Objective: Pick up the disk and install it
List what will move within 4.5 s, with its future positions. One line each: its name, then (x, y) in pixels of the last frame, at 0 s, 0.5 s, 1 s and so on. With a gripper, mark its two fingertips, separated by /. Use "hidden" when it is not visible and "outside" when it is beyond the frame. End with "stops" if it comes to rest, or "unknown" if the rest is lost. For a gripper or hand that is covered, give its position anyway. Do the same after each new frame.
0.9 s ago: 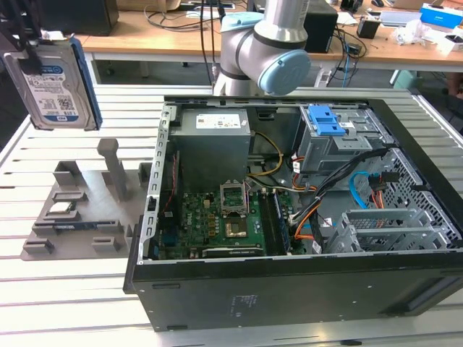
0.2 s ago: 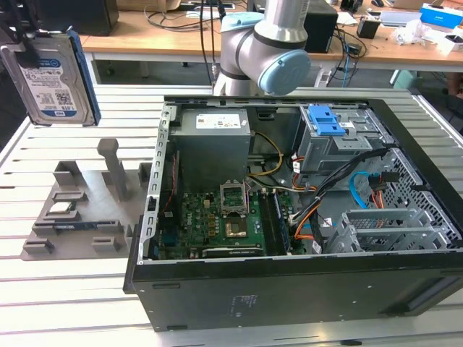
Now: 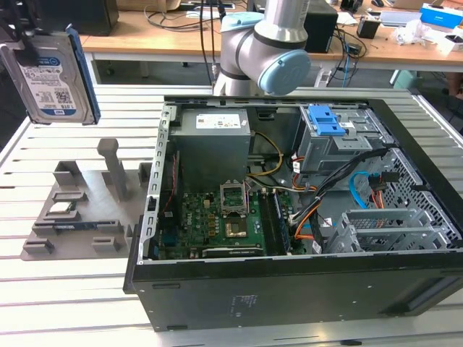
hard disk in blue caddy: (52, 78) (50, 72) (48, 66) (46, 60) (43, 55) (41, 50) (39, 43) (36, 36) (34, 30) (32, 24)
gripper: (40, 56)/(33, 65) (38, 50)/(31, 58) (35, 42)/(28, 50) (33, 37)/(26, 45) (32, 32)/(24, 39) (30, 26)/(22, 34) (27, 19)/(19, 27) (25, 11)/(16, 18) (22, 2)/(13, 9) outside/(10, 1)

